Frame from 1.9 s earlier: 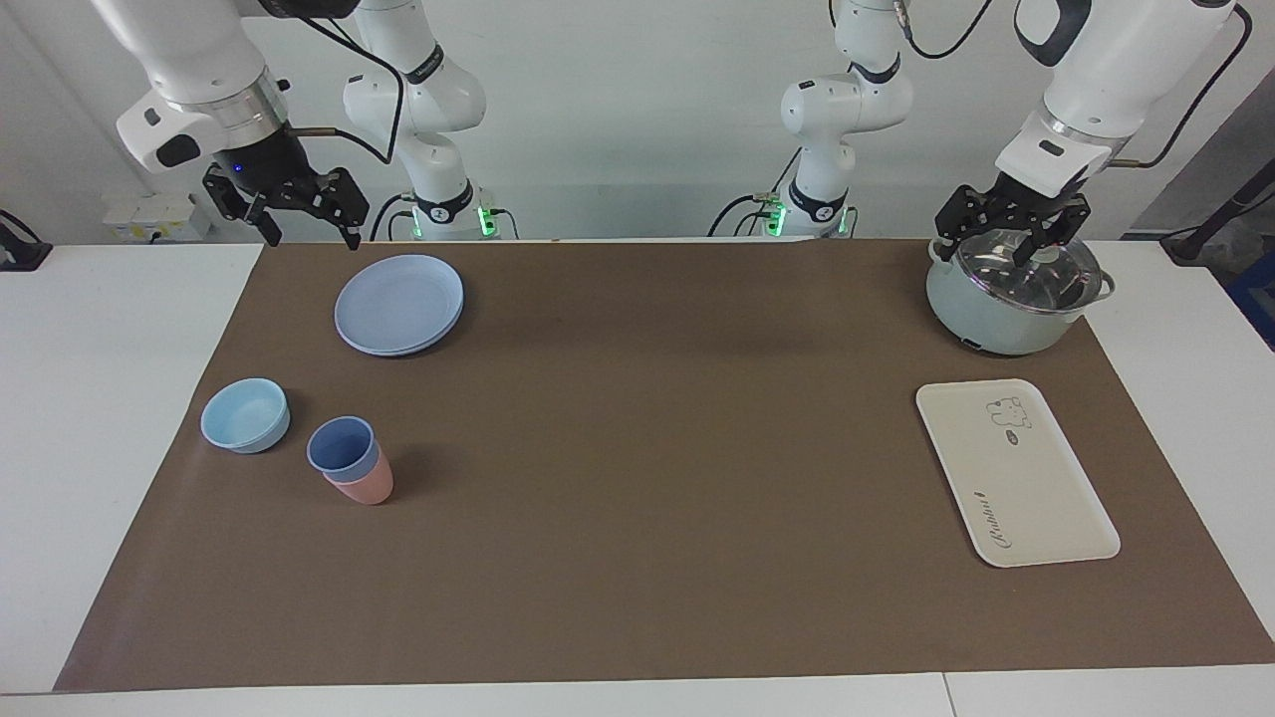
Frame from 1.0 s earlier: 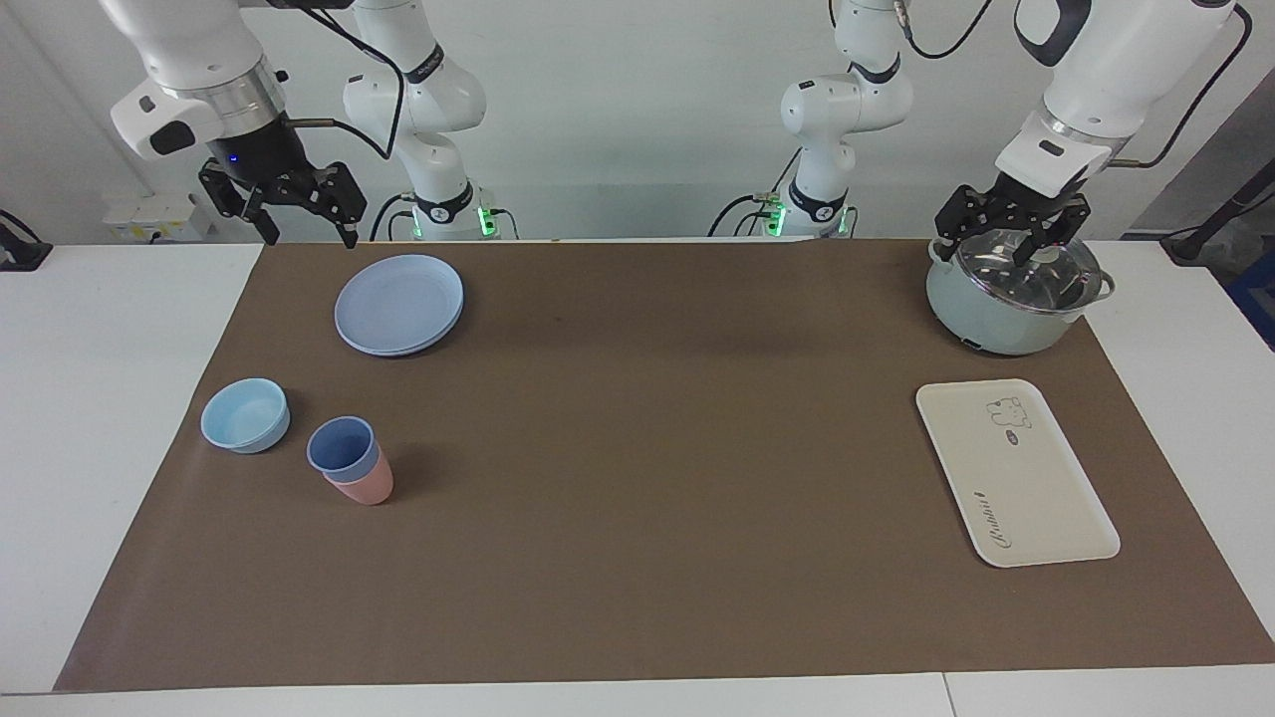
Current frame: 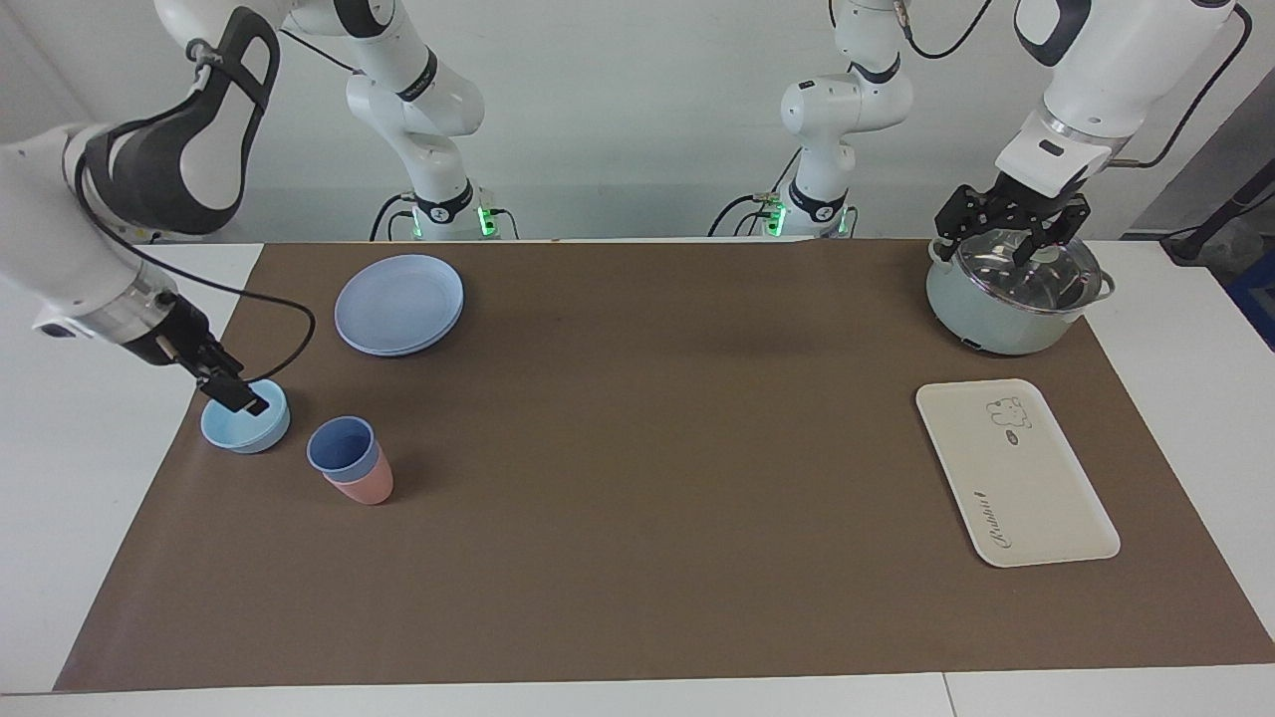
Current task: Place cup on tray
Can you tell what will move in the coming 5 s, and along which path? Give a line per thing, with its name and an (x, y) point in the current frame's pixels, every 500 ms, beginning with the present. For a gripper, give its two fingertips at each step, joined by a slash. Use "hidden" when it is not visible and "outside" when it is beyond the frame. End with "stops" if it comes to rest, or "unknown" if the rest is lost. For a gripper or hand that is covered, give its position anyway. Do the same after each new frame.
blue cup: (349, 456) (349, 456) (349, 456) (349, 456) (352, 454) (362, 448) (435, 415) (567, 376) (689, 337) (721, 323) (720, 323)
pink cup: (359, 470) (359, 470) (359, 470) (359, 470) (360, 470) (370, 465) (437, 436) (561, 402) (677, 364) (707, 349) (707, 349)
robot's left gripper: (948, 255)/(1017, 260) (948, 255)/(1017, 260) (948, 255)/(1017, 260) (948, 255)/(1017, 260) (948, 255)/(1017, 260) (948, 255)/(1017, 260) (948, 255)/(1017, 260) (945, 256)/(1014, 261) (802, 280)/(863, 284) (751, 286)/(801, 291) (731, 304)/(770, 309)
robot's right gripper: (237, 370)/(262, 405) (274, 446)/(286, 492) (320, 455)/(325, 505) (340, 447)/(344, 498) (356, 449)/(358, 501) (380, 442)/(383, 486) (454, 410)/(467, 448) (575, 374)/(588, 416) (688, 336)/(695, 380) (703, 328)/(710, 371) (703, 329)/(710, 371)

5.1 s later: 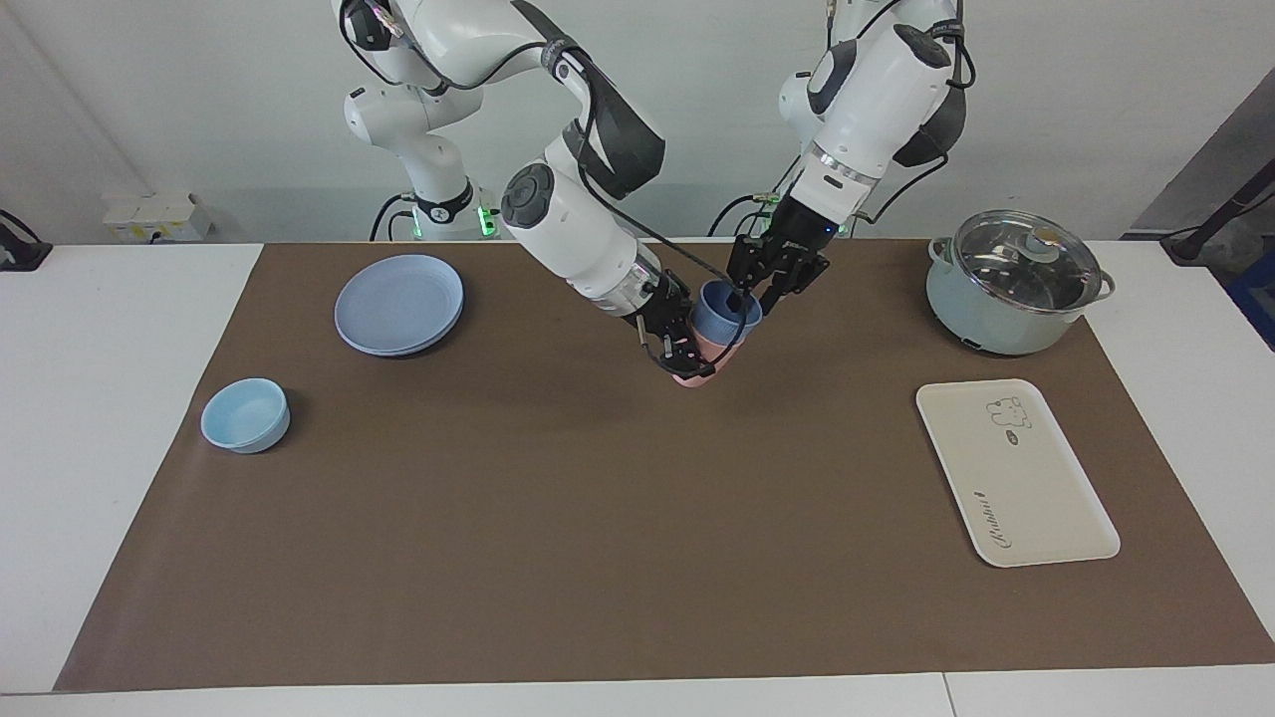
blue cup: (719, 323) (721, 319) (788, 261) (951, 318) (1010, 382) (1021, 425) (1026, 444) stops
pink cup: (707, 349) (707, 349) (703, 354) (641, 390) (543, 418) (444, 429) (392, 434) (386, 434) stops
robot's left gripper: (733, 307)/(763, 310) (745, 311)/(748, 311) (821, 238)/(824, 239) (998, 282)/(1001, 282) (1076, 399)/(1079, 399) (1052, 432)/(1056, 431) (1046, 406)/(1097, 410) (960, 335)/(1027, 348) (867, 318)/(931, 326) (895, 293)/(963, 299) (916, 265)/(987, 272)
robot's right gripper: (703, 329)/(710, 371) (702, 330)/(708, 373) (700, 337)/(706, 379) (657, 368)/(654, 414) (512, 417)/(500, 464) (425, 417)/(410, 461) (406, 418)/(392, 462) (395, 409)/(381, 460) (353, 408)/(350, 455) (299, 416)/(323, 448) (327, 356)/(384, 368)

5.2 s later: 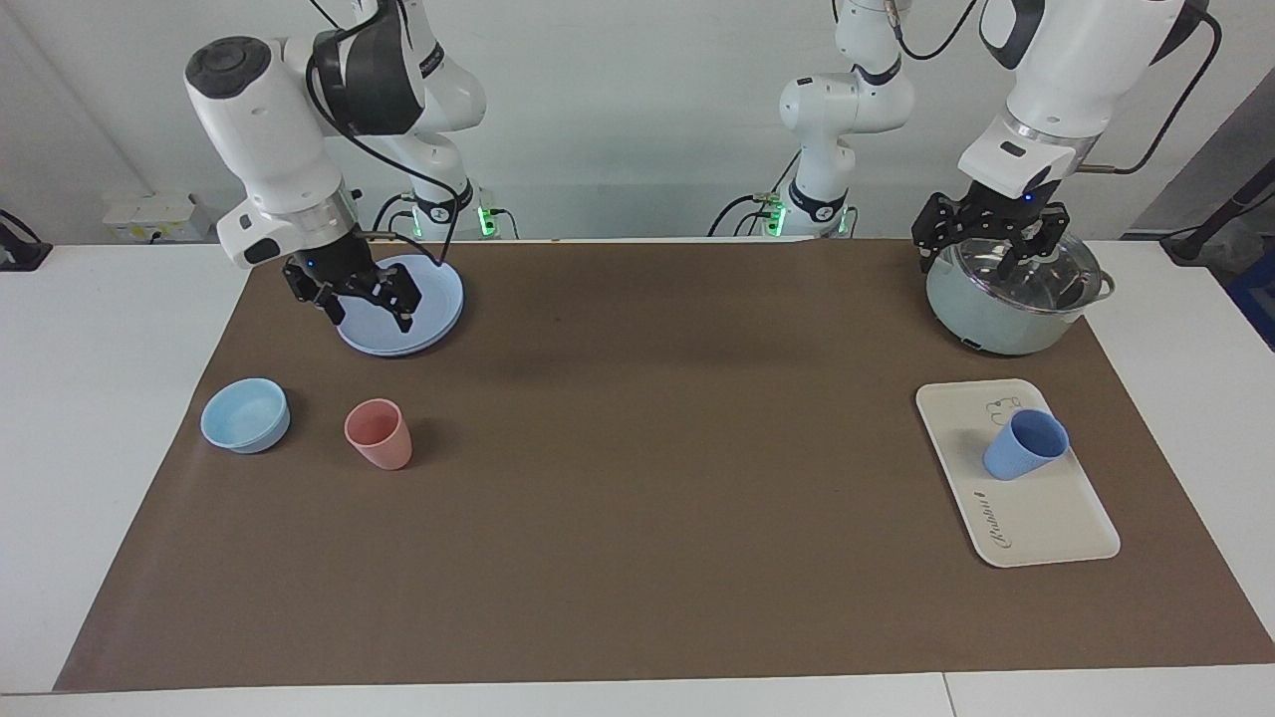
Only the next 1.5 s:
robot's right gripper: (343, 321)/(406, 328) (316, 280)/(387, 285) (307, 282)/(380, 285) (296, 282)/(368, 286)

